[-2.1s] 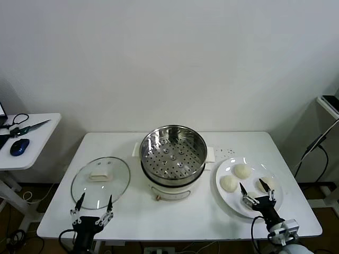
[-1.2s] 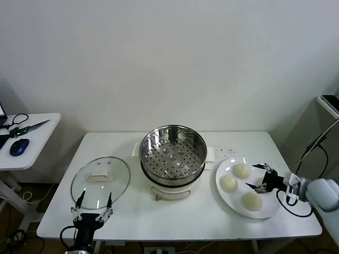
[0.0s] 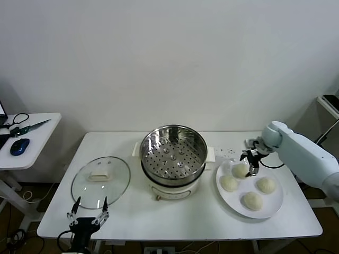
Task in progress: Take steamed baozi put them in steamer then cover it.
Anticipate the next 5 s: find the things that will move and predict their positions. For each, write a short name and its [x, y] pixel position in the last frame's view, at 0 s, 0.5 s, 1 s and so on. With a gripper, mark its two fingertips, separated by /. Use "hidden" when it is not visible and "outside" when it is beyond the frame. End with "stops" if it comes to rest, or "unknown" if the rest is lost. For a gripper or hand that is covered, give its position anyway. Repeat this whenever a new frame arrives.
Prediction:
white baozi: [240, 171] [240, 171] [242, 168] [235, 153] [215, 129] [197, 135] [179, 142] [172, 144] stops
robot's left gripper: [81, 196]/[106, 196] [80, 196]/[106, 196] [80, 198]/[106, 198] [80, 200]/[105, 200] [80, 202]/[105, 202] stops
robot's right gripper: [243, 163]/[248, 180] [242, 165]/[247, 181] [242, 164]/[247, 178] [230, 139]/[239, 151] [196, 121]/[211, 128] [169, 134]/[185, 135] [165, 145]/[181, 145] [165, 144]/[183, 144] [173, 128]/[192, 133] [216, 129]/[226, 146] [234, 159]/[239, 177]

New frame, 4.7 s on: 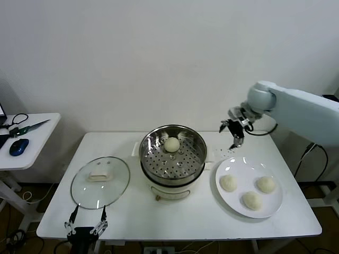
white baozi: [229, 183] [229, 183] [229, 183] [229, 183] [227, 164] [224, 146] [209, 142] [184, 149] [159, 155] [159, 158] [159, 158]
robot's left gripper: [79, 205]/[105, 204] [77, 204]/[103, 204] [78, 207]/[104, 207] [79, 208]/[105, 208] [80, 208]/[106, 208] [83, 205]/[109, 205] [86, 203]/[112, 204] [86, 203]/[112, 204] [84, 204]/[110, 205] stops
robot's right gripper: [228, 141]/[235, 159] [233, 168]/[238, 186] [229, 176]/[233, 193] [228, 177]/[232, 192] [230, 173]/[233, 188] [226, 140]/[230, 155] [192, 122]/[196, 137] [164, 138]/[168, 153] [158, 151]/[162, 166] [159, 149]/[163, 167] [176, 138]/[182, 155]

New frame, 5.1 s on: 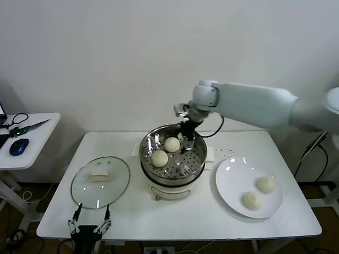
white baozi: [253, 201] [253, 201] [253, 201] [253, 201] [252, 200] [249, 188] [232, 158] [197, 142] [178, 160] [175, 170] [175, 171]
robot's left gripper: [82, 203]/[108, 203] [80, 202]/[106, 202] [80, 204]/[107, 204] [80, 208]/[106, 208] [80, 211]/[106, 211] [81, 212]/[107, 212] [81, 213]/[107, 213] [81, 212]/[107, 213] [80, 218]/[106, 218] stops
robot's right gripper: [183, 137]/[189, 155] [225, 150]/[232, 169] [250, 177]/[257, 196] [252, 190]/[260, 210] [250, 193]/[257, 210] [248, 185]/[256, 201] [224, 144]/[238, 155] [181, 141]/[199, 145] [168, 165]/[187, 165] [166, 173]/[187, 173] [172, 155]/[193, 158]

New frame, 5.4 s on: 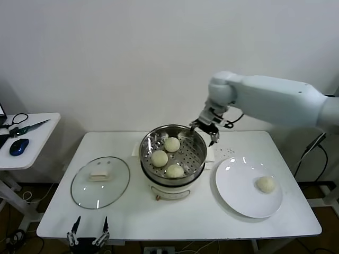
white baozi: [266, 185] [266, 185] [266, 185] [266, 185] [258, 174] [245, 155] [231, 137] [212, 143] [193, 149] [189, 156] [189, 156]
robot's left gripper: [81, 215]/[106, 216] [80, 216]/[106, 216] [81, 218]/[107, 219] [82, 220]/[108, 220] [83, 219]/[109, 220] [87, 218]/[112, 219] [93, 210]/[118, 212] [105, 204]/[130, 208] stops
robot's right gripper: [199, 133]/[215, 148] [243, 152]/[251, 170] [263, 173]/[270, 191] [267, 177]/[273, 195] [265, 179]/[271, 194] [257, 166]/[261, 181] [229, 130]/[232, 145] [200, 127]/[204, 141] [191, 142]/[195, 156] [188, 148]/[193, 164] [189, 141]/[194, 157]

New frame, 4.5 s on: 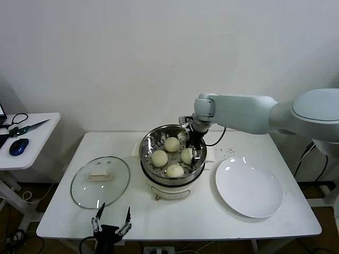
glass lid with white handle: [101, 183] [101, 183] [101, 183] [101, 183] [101, 183] [101, 183] [101, 183] [101, 182] [100, 182] [100, 182] [92, 177]
robot's left gripper: [105, 202]/[129, 206] [105, 203]/[129, 207] [98, 199]/[123, 203] [91, 193]/[116, 196] [85, 183]/[110, 190] [88, 178]/[99, 192] [97, 169]/[101, 183] [97, 163]/[100, 176] [96, 158]/[99, 169] [97, 162]/[99, 167] [95, 162]/[95, 164]
robot's right gripper: [188, 148]/[193, 164] [189, 141]/[194, 157] [188, 119]/[189, 138] [203, 108]/[194, 125] [229, 119]/[214, 130] [248, 140]/[230, 147] [256, 156]/[238, 161] [257, 163]/[239, 169] [254, 167]/[236, 173] stops

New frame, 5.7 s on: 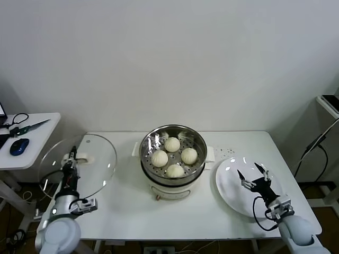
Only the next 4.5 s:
glass lid with white handle: [78, 167] [105, 151] [149, 148] [159, 149] [170, 151] [174, 150] stops
robot's left gripper: [75, 146]/[75, 148] [101, 130]/[101, 131] [144, 126]/[145, 128] [165, 126]/[166, 128] [169, 130]/[169, 131] [172, 129]/[172, 131] [171, 129]/[171, 131] [172, 131]/[172, 132] [172, 131]/[172, 132] [171, 128]/[172, 138]
robot's right gripper: [255, 166]/[238, 173] [254, 165]/[237, 172] [258, 167]/[241, 173] [260, 169]/[243, 175] stops

